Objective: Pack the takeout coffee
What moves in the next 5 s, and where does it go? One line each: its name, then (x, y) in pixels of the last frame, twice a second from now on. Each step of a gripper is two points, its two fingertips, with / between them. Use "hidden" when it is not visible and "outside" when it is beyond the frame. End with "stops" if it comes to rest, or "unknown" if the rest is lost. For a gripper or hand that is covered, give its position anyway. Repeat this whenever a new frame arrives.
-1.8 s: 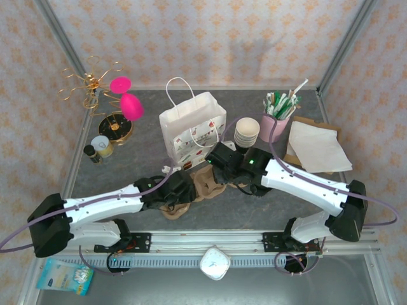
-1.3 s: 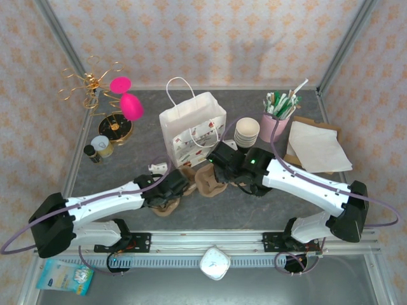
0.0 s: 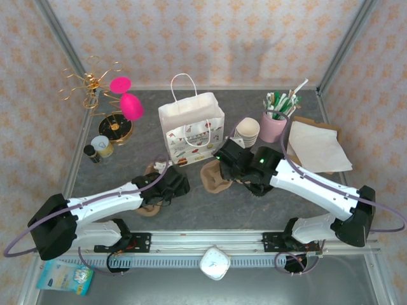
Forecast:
white printed paper bag: (192, 129) (192, 129) (192, 129) (192, 130) (192, 131) (190, 136) (189, 142) (189, 145) (190, 147) (190, 149) (187, 150)
brown pulp cup carrier: (152, 189) (128, 191) stops
brown pulp cup carrier: (226, 172) (231, 168) (232, 146) (217, 130) (205, 121) (198, 124) (192, 128) (189, 128) (189, 131) (189, 135) (186, 133)
robot's left gripper: (172, 188)/(185, 184) (145, 180)/(156, 174) (135, 125)/(148, 118) (156, 122)/(169, 118) (160, 122)/(166, 121) (160, 124)/(161, 124) (161, 133)/(161, 133) (160, 136)/(160, 136) (160, 140)/(161, 140) stops
robot's right gripper: (226, 168)/(234, 167) (232, 164)/(241, 163) (234, 143)/(243, 142) (216, 123)/(226, 122) (204, 115)/(213, 113) (196, 113)/(205, 111) (193, 119)/(200, 117) (193, 123)/(200, 122) (190, 121)/(197, 120) (191, 129)/(198, 128) (186, 122)/(193, 122)

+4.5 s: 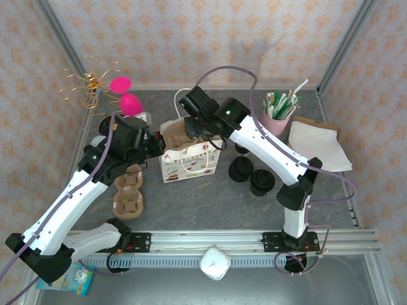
brown pulp cup carrier: (189, 135) (186, 133) (186, 132) (187, 132) (187, 132) (186, 133) (188, 138) (191, 141) stops
robot's right gripper: (191, 129)/(198, 128) (186, 122)/(193, 122) (188, 123)/(195, 122) (192, 123)/(198, 122) (188, 118)/(195, 117) (189, 124)/(195, 123) (193, 130)/(198, 129) (197, 136)/(203, 135) (193, 135)/(198, 133) (191, 140)/(196, 138) (190, 141)/(195, 139)

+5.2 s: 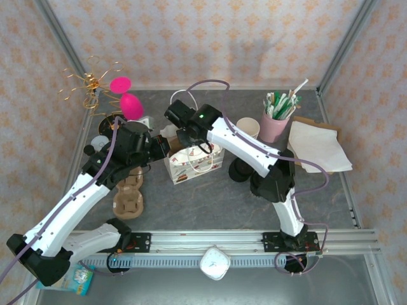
brown pulp cup carrier: (190, 144) (189, 140) (190, 145) (192, 150) (193, 152) (194, 153) (195, 156) hidden hidden hidden hidden
robot's left gripper: (167, 144)/(168, 143) (171, 146)/(172, 146) (173, 148)/(174, 148) (167, 146)/(168, 145) (167, 145)/(168, 145) (170, 146)/(172, 146) (166, 146)/(168, 145) (166, 146)/(169, 146) (166, 146)/(169, 145) (156, 145)/(170, 142) (150, 126)/(170, 126)
robot's right gripper: (189, 142)/(195, 140) (187, 133)/(193, 132) (185, 133)/(191, 131) (190, 144)/(196, 142) (190, 146)/(196, 144) (190, 144)/(196, 143) (193, 153)/(200, 151) (189, 153)/(201, 150) (187, 152)/(201, 148) (187, 147)/(204, 143) (189, 140)/(209, 136)

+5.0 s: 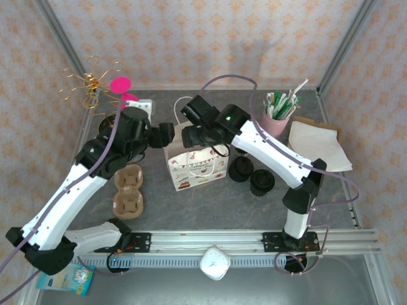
robot's left gripper: (150, 126)/(169, 126) (174, 117)/(192, 124) (185, 121)/(193, 125) (179, 126)/(179, 126) (163, 137)/(164, 137) (175, 145)/(176, 145) (170, 150)/(176, 146) (166, 148)/(178, 142) (161, 140)/(178, 137) (169, 131)/(187, 133) (174, 132)/(191, 136)
robot's right gripper: (189, 140)/(209, 137) (203, 128)/(218, 128) (213, 125)/(227, 126) (215, 125)/(229, 126) (209, 126)/(224, 126) (209, 130)/(224, 130) (210, 133)/(226, 132) (211, 131)/(228, 131) (234, 123)/(254, 127) (261, 149)/(282, 156) (256, 173)/(276, 181)

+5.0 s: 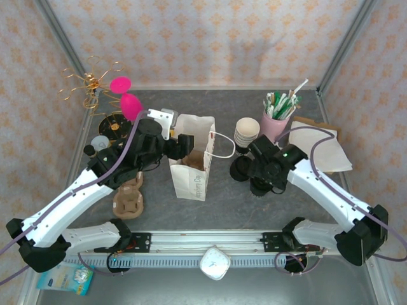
white printed paper bag: (192, 157) (192, 157) (192, 157) (192, 157) (192, 157) (192, 157) (192, 157) (190, 156) (178, 152) (173, 150) (172, 151)
brown pulp cup carrier: (193, 166) (193, 166) (193, 166) (193, 166) (193, 166) (193, 166) (193, 166) (190, 165) (175, 163) (169, 160) (170, 159)
black lidded coffee cup: (262, 182) (262, 182) (262, 182) (261, 182) (261, 182) (261, 181) (261, 177) (253, 174) (247, 168) (237, 154) (231, 143)
robot's left gripper: (174, 132)/(191, 136) (172, 133)/(190, 137) (171, 133)/(190, 137) (170, 132)/(189, 136) (170, 132)/(189, 136) (167, 131)/(186, 135) (159, 134)/(180, 136) (167, 141)/(181, 143) (165, 137)/(165, 137) (163, 132)/(163, 132) (167, 133)/(167, 133)
robot's right gripper: (256, 173)/(276, 181) (254, 172)/(273, 179) (255, 173)/(276, 180) (253, 175)/(272, 181) (253, 176)/(271, 181) (256, 176)/(271, 181) (258, 170)/(274, 174) (251, 165)/(266, 168) (247, 160)/(262, 162) (237, 145)/(252, 147) (231, 134)/(245, 136)

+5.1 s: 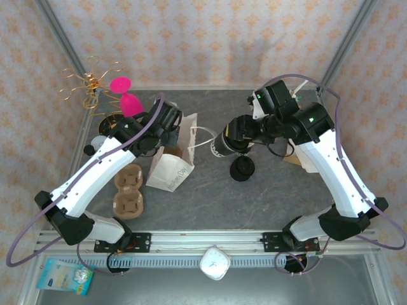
white printed paper bag: (172, 151) (169, 144) (170, 144) (171, 143) (175, 142) (182, 142) (188, 142) (198, 146) (208, 150) (213, 153) (212, 154)
brown pulp cup carrier: (170, 159) (165, 154) (165, 154) (167, 152) (172, 152) (178, 152) (185, 152) (195, 156) (206, 159) (211, 161) (210, 161)
black lidded coffee cup: (230, 142) (230, 142) (225, 136) (223, 134) (221, 133) (218, 129) (214, 125) (217, 128) (220, 130) (222, 133) (222, 135)
robot's left gripper: (167, 132)/(167, 132) (157, 126)/(158, 126) (160, 126)/(160, 126) (163, 125)/(163, 126) (166, 120)/(166, 120) (177, 121)/(177, 121) (183, 125)/(183, 125) (192, 128)/(192, 128) (198, 132)/(198, 132) (201, 137)/(202, 137) (202, 140)/(202, 140)
robot's right gripper: (231, 133)/(245, 135) (231, 133)/(246, 135) (227, 127)/(242, 129) (224, 123)/(238, 126) (229, 126)/(243, 129) (221, 118)/(235, 121) (217, 116)/(231, 119) (218, 115)/(233, 118) (222, 120)/(237, 122) (217, 125)/(232, 126) (217, 129)/(232, 130)

